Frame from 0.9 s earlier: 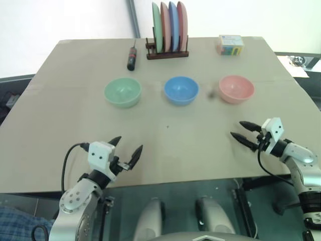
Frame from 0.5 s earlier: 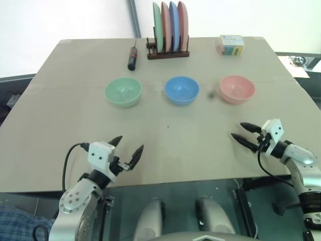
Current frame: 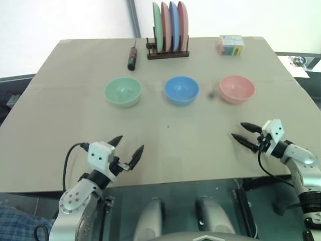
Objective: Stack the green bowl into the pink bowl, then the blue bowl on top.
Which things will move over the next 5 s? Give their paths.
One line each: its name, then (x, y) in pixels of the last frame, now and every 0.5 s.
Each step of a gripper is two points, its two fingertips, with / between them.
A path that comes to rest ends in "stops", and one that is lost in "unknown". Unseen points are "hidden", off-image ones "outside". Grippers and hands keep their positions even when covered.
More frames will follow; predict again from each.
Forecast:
pink bowl: (237, 89) (237, 89) (237, 89) (237, 89) (241, 88) (227, 100) (208, 116) (189, 128) (191, 130) stops
left gripper: (123, 135)/(144, 145) (141, 122)/(161, 136) (144, 119)/(164, 133) (144, 118)/(164, 132) (144, 117)/(164, 132) (144, 118)/(164, 132) (144, 119)/(163, 134) (142, 119)/(161, 134) (115, 93)/(135, 106) (116, 96)/(135, 108) (122, 94)/(136, 106)
right gripper: (240, 124)/(231, 134) (242, 87)/(233, 101) (233, 77)/(226, 91) (234, 89)/(227, 103) (235, 96)/(232, 103) (223, 105)/(223, 117) (208, 114)/(212, 135) (202, 113)/(206, 141) (223, 92)/(218, 116) (229, 91)/(222, 114) (229, 89)/(222, 112)

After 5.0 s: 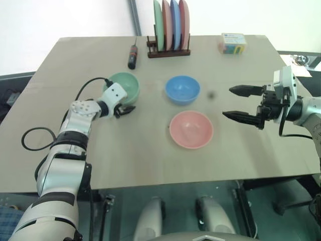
green bowl: (121, 89) (148, 103) (174, 116) (196, 128) (192, 127) (191, 126) (191, 123) (191, 121) (189, 128) stops
blue bowl: (182, 90) (182, 90) (182, 90) (182, 90) (182, 90) (181, 90) (181, 90) (180, 90) (189, 75) (199, 69) (196, 89)
left gripper: (122, 94)/(136, 106) (148, 108)/(155, 120) (174, 122)/(174, 134) (195, 130)/(187, 146) (166, 102)/(171, 123) (124, 88)/(141, 106) (97, 97)/(119, 112) (69, 106)/(97, 117) (75, 102)/(102, 114) (90, 98)/(113, 112) (98, 110)/(118, 125)
right gripper: (229, 89)/(222, 112) (229, 90)/(222, 113) (230, 90)/(223, 114) (229, 91)/(222, 114) (226, 87)/(218, 111) (209, 87)/(204, 108) (196, 91)/(192, 106) (183, 94)/(181, 104) (189, 87)/(185, 94) (200, 84)/(196, 91) (220, 94)/(217, 104)

